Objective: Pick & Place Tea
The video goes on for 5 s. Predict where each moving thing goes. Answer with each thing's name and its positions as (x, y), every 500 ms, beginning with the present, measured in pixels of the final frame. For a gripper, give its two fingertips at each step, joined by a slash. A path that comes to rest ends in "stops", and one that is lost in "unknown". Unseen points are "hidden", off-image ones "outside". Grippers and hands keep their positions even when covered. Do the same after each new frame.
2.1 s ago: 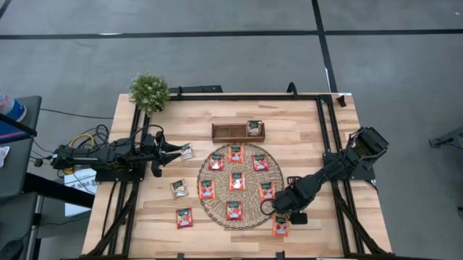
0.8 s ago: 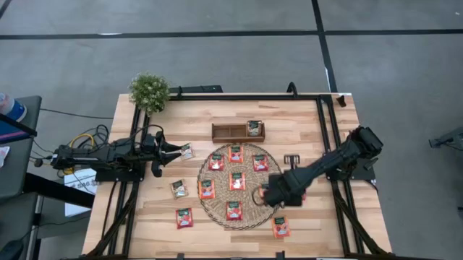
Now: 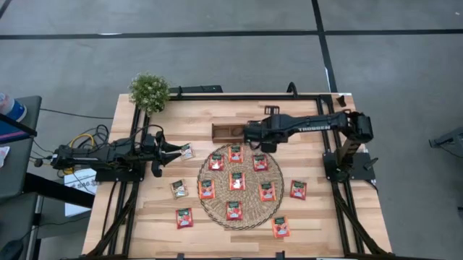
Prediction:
robot's right gripper: (267, 125)/(267, 125) (253, 116)/(253, 116) (253, 115)/(253, 115) (253, 118)/(253, 118) (252, 119)/(252, 119) (253, 121)/(253, 121) (254, 122)/(254, 122) (254, 122)/(254, 122) (254, 125)/(254, 123) (258, 127)/(258, 122) (279, 130)/(280, 127)

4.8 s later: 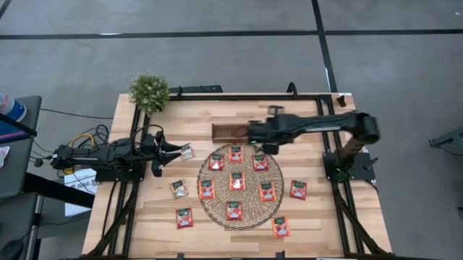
robot's left gripper: (182, 149)/(181, 154) (181, 145)/(181, 150) (181, 139)/(182, 144) (195, 140)/(197, 145) (191, 143)/(194, 148) (185, 142)/(189, 148) (183, 141)/(188, 148) (182, 145)/(186, 152) stops
robot's right gripper: (270, 128)/(270, 124) (279, 137)/(280, 137) (272, 138)/(272, 138) (279, 135)/(279, 135) (281, 138)/(281, 138) stops

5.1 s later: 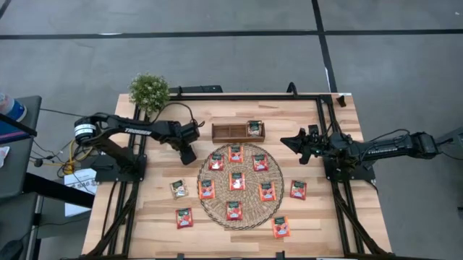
beige tea bag: (188, 152) (187, 151) (190, 146) (204, 135) (223, 137) (234, 139) (234, 139) (234, 140) (235, 139) (236, 136) (242, 129)
robot's left gripper: (185, 147)/(187, 152) (185, 147)/(185, 147) (186, 143)/(186, 143) (204, 129)/(204, 129) (226, 128)/(226, 129) (234, 130)/(234, 130) (233, 130)/(233, 130) (233, 131)/(233, 131) (233, 130)/(233, 130) (232, 130)/(232, 131) (216, 125)/(217, 133)
robot's right gripper: (280, 139)/(280, 139) (280, 139)/(280, 139) (280, 139)/(280, 139) (280, 138)/(280, 138) (261, 135)/(262, 132) (242, 132)/(245, 126) (234, 131)/(236, 126) (236, 130)/(236, 128) (236, 128)/(236, 127) (239, 124)/(239, 124) (246, 124)/(246, 124)

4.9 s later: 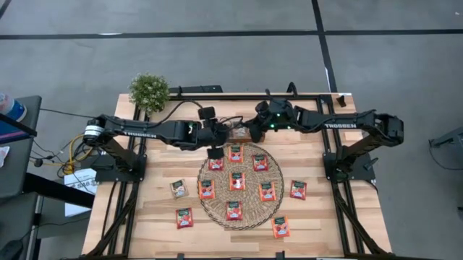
beige tea bag: (239, 130) (252, 123) (255, 122) (252, 124) (252, 125) (252, 127) stops
robot's left gripper: (221, 124)/(222, 131) (208, 134)/(210, 141) (199, 133)/(202, 139) (189, 129)/(192, 135) (185, 129)/(188, 134) (185, 129)/(188, 134) (186, 129)/(188, 135) (186, 129)/(188, 135) (186, 131)/(188, 137) (183, 144)/(186, 149) (176, 160)/(179, 166)
robot's right gripper: (242, 124)/(242, 124) (254, 121)/(254, 121) (256, 121)/(256, 121) (253, 123)/(253, 123) (253, 124)/(253, 124) (253, 123)/(253, 123) (251, 124)/(252, 123) (252, 123)/(255, 119) (259, 117)/(261, 114) (279, 129)/(281, 127) (277, 143)/(278, 141)

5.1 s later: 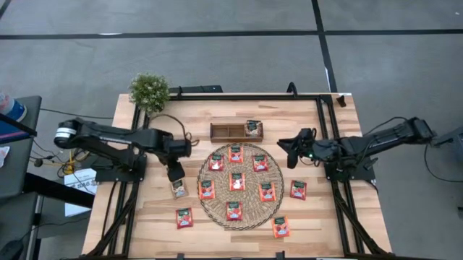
beige tea bag: (179, 188) hidden (179, 188) hidden hidden hidden (179, 188) hidden hidden hidden (225, 144)
robot's left gripper: (176, 164)/(178, 170) (179, 177)/(180, 183) (172, 179)/(175, 185) (177, 180)/(180, 186) (177, 176)/(179, 182) (176, 179)/(178, 185) (177, 181)/(177, 183) (179, 182)/(179, 182) (179, 175)/(179, 175) (202, 149)/(202, 149) (222, 134)/(222, 134)
robot's right gripper: (277, 143)/(278, 141) (278, 147)/(279, 144) (278, 148)/(279, 146) (278, 148)/(279, 146) (278, 148)/(279, 146) (277, 148)/(279, 146) (277, 148)/(279, 146) (277, 148)/(279, 146) (277, 148)/(278, 145) (265, 148)/(265, 146) (244, 138)/(245, 132)

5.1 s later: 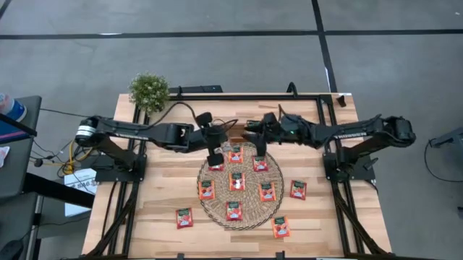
beige tea bag: (225, 144) (228, 145) (230, 145) (232, 145) (232, 144) (235, 139) (238, 133) (245, 126) (252, 118) (250, 123) (252, 125)
robot's left gripper: (225, 136)/(225, 136) (226, 135)/(226, 135) (228, 134)/(228, 134) (230, 134)/(230, 134) (230, 134)/(230, 134) (230, 134)/(230, 134) (223, 131)/(223, 131) (205, 136)/(205, 136) (197, 135)/(197, 135) (188, 132)/(188, 132) (188, 132)/(188, 132)
robot's right gripper: (241, 135)/(244, 129) (231, 137)/(233, 131) (230, 137)/(231, 132) (230, 136)/(232, 132) (231, 134)/(231, 134) (232, 132)/(232, 132) (237, 129)/(237, 129) (247, 122)/(247, 122) (256, 115)/(256, 115) (253, 121)/(253, 121) (254, 122)/(254, 122)

